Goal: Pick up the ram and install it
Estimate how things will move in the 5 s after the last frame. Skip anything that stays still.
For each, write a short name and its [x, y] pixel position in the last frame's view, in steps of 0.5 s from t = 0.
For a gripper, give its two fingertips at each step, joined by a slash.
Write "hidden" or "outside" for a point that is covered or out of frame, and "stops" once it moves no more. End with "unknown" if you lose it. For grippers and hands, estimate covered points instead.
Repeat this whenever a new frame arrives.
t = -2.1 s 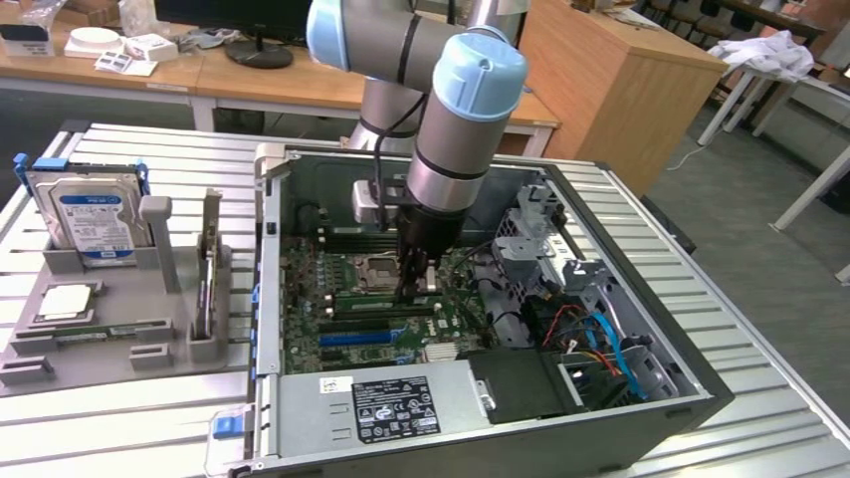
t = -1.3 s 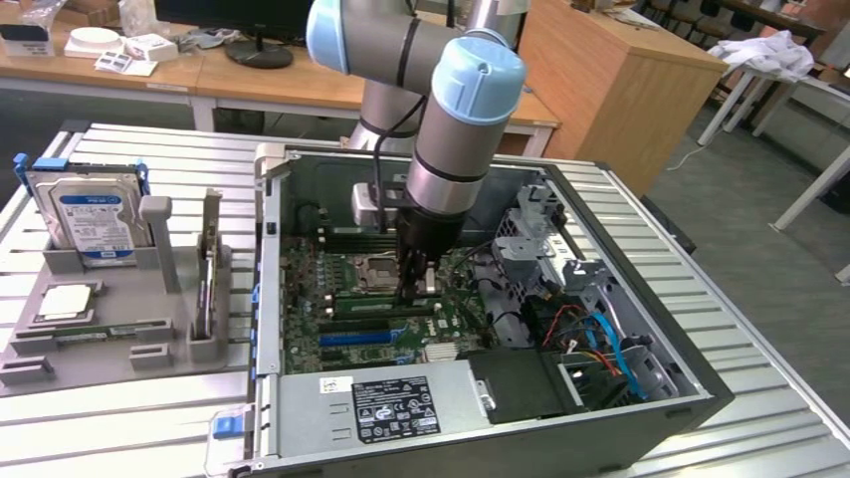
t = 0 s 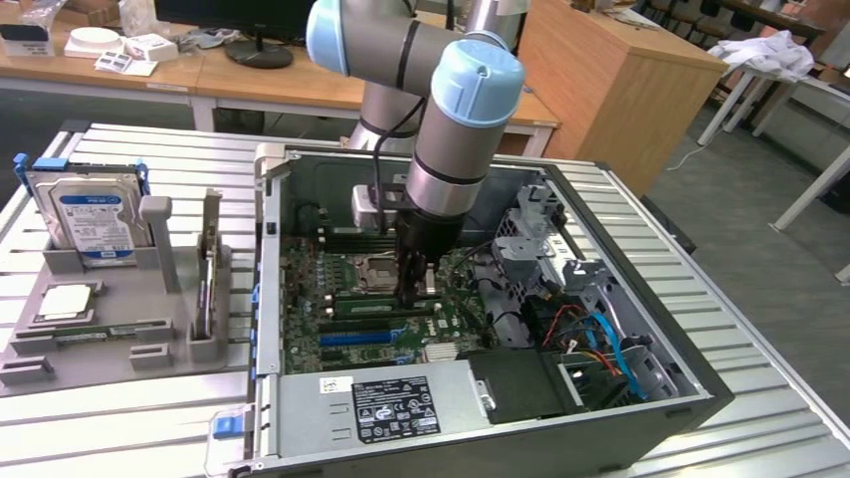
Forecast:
gripper: [401, 300]/[402, 307] [400, 297]/[403, 310] [402, 291]/[405, 304] [410, 264]/[413, 277] [413, 250]/[417, 263] [416, 242]/[420, 255] [417, 235]/[421, 248] stops

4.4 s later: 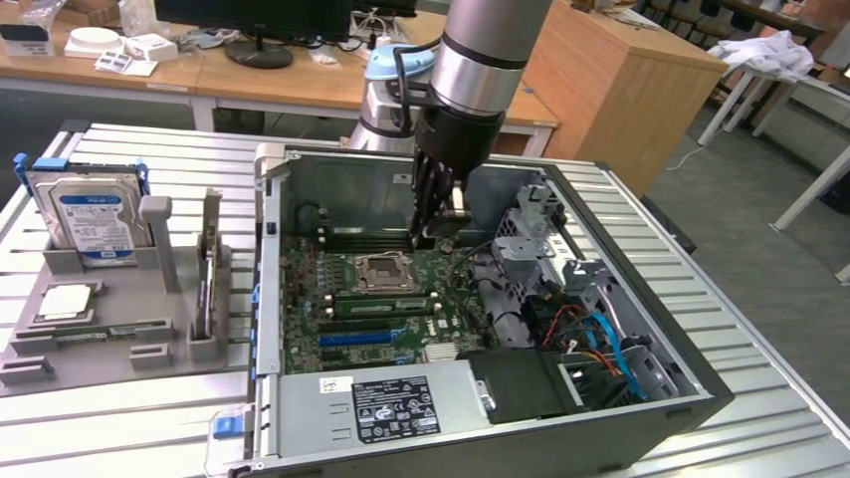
gripper: [418, 234]/[422, 247] [419, 236]/[421, 245] [420, 240]/[420, 241] [420, 240]/[420, 241] [424, 240]/[424, 241] [430, 240]/[430, 241] [437, 241]/[437, 241] [444, 241]/[444, 241] stops

